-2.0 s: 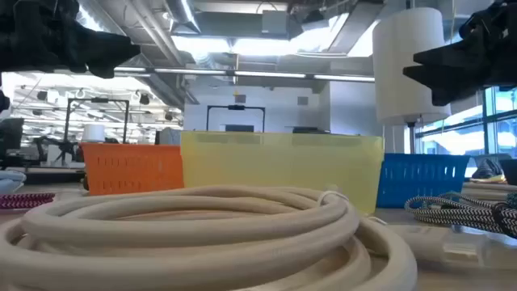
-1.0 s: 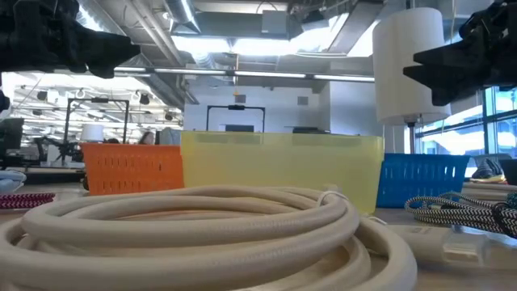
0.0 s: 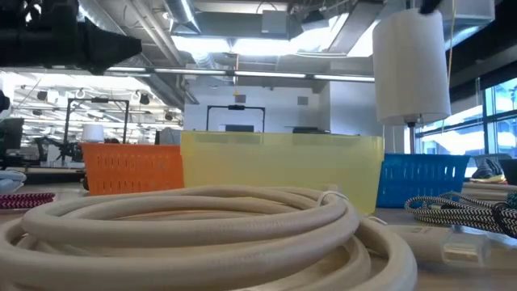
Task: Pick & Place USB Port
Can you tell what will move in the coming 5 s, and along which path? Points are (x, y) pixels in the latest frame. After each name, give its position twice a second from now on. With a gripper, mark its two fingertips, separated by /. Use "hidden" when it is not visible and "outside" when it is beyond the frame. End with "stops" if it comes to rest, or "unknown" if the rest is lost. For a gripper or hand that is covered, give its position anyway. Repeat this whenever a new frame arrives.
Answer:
coiled white cable: hidden hidden hidden hidden hidden hidden hidden (109, 128) (170, 62) (237, 26) (262, 48)
robot's left gripper: (143, 49)/(142, 43) (121, 36)/(121, 18) (137, 49)/(142, 41) (130, 119)/(138, 117) (119, 148)/(122, 150) (120, 176)/(122, 178) (119, 187)/(120, 187) (101, 150)/(101, 150) (174, 52)/(174, 52) outside (254, 14)/(254, 13)
robot's right gripper: outside outside outside outside/(366, 11) outside/(359, 11) (340, 2)/(346, 14) outside/(345, 11) (339, 0)/(345, 11) (339, 2)/(345, 12) (339, 2)/(345, 12) (343, 7)/(349, 17)

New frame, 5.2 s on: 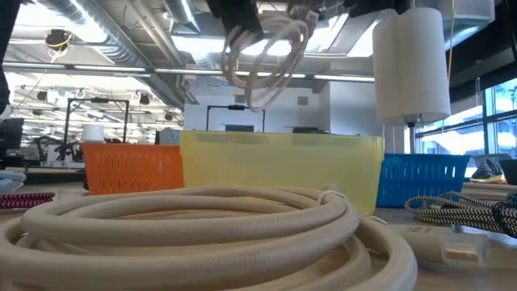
coiled white cable: (267, 59) (269, 120) (269, 150) hidden hidden hidden hidden hidden hidden hidden hidden
robot's left gripper: (258, 34)/(258, 33) (254, 111)/(254, 110) (254, 141)/(254, 141) (248, 187)/(248, 187) (252, 198)/(248, 193) (243, 169)/(237, 158) (218, 101)/(216, 85) (180, 8)/outside (104, 35)/(115, 30) (118, 106)/(131, 96) (107, 150)/(120, 144)
robot's right gripper: (343, 8)/(349, 17) (343, 8)/(349, 17) (343, 8)/(349, 17) (344, 9)/(349, 18) (344, 9)/(349, 18) (344, 9)/(349, 18) (349, 16)/(354, 24) (353, 21)/(357, 27) (371, 38)/(380, 46) stops

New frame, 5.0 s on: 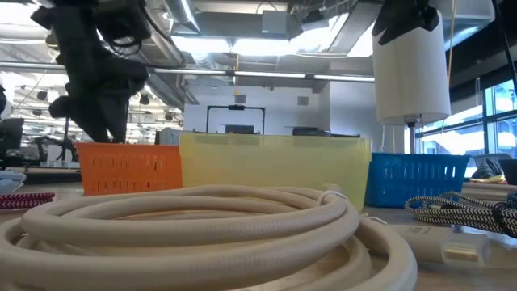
bundled black cable: hidden hidden (101, 182) (95, 166) (118, 111) (187, 28) (190, 19) (174, 66) (153, 127) (146, 163) (145, 181)
robot's left gripper: (107, 150)/(120, 144) (110, 174)/(123, 173) (114, 193)/(127, 192) (90, 181)/(92, 181) (127, 114)/(129, 113) (194, 32)/(195, 29) (199, 10)/(200, 7) (181, 74)/(184, 71) (148, 137)/(151, 135) (145, 167)/(149, 166) (142, 185)/(145, 184)
robot's right gripper: (372, 37)/(379, 45) (372, 36)/(379, 45) (372, 37)/(379, 45) (373, 38)/(380, 45) (373, 38)/(379, 45) (374, 38)/(380, 45) (381, 43)/(386, 49) stops

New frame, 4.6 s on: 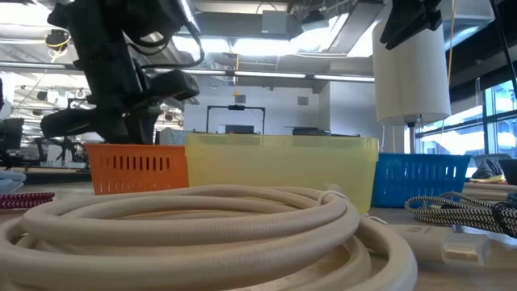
bundled black cable: (145, 170) (145, 184) stops
robot's left gripper: (144, 171)/(147, 170) (142, 185)/(145, 184) (143, 186)/(159, 180) (156, 163)/(177, 153) (210, 83)/(223, 71) (216, 21)/(224, 12) outside stops
robot's right gripper: (381, 44)/(386, 50) (381, 44)/(386, 50) (381, 44)/(386, 50) (381, 44)/(386, 50) (381, 44)/(386, 50) (357, 30)/(363, 41) (328, 109)/(335, 110) (330, 147)/(338, 147) (330, 169)/(338, 167) (335, 188)/(342, 185) (335, 188)/(338, 187)

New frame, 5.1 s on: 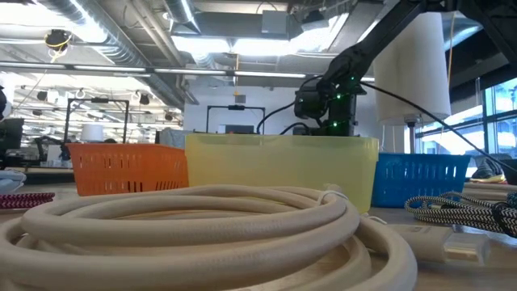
thin dark cable bundle: hidden hidden hidden (369, 54) (368, 100) hidden hidden hidden hidden hidden hidden
robot's right gripper: (336, 188)/(336, 188) (341, 166)/(341, 166) (352, 88)/(352, 88) (372, 55)/(372, 56) (369, 101)/(369, 101) (376, 149)/(376, 149) (376, 173)/(376, 173) (369, 174)/(382, 174) (385, 103)/(405, 105) (505, 66)/(507, 67) outside

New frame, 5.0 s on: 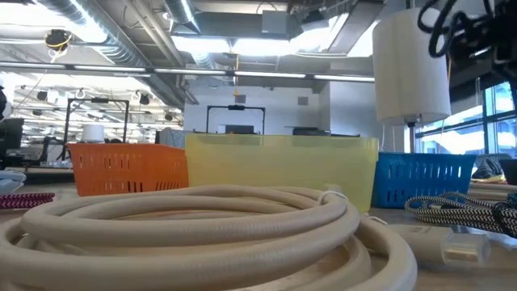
coiled beige cable: (491, 192) (491, 192) (491, 192) (486, 180) (444, 87) (372, 91) (299, 95) hidden hidden hidden hidden
robot's right gripper: outside (499, 171)/(493, 169) (478, 206)/(476, 202) (473, 177)/(472, 177) (423, 67)/(424, 68) outside (280, 52)/(280, 53) (264, 133)/(264, 133) (251, 174)/(252, 174) (246, 148)/(253, 152) (283, 67)/(290, 76)

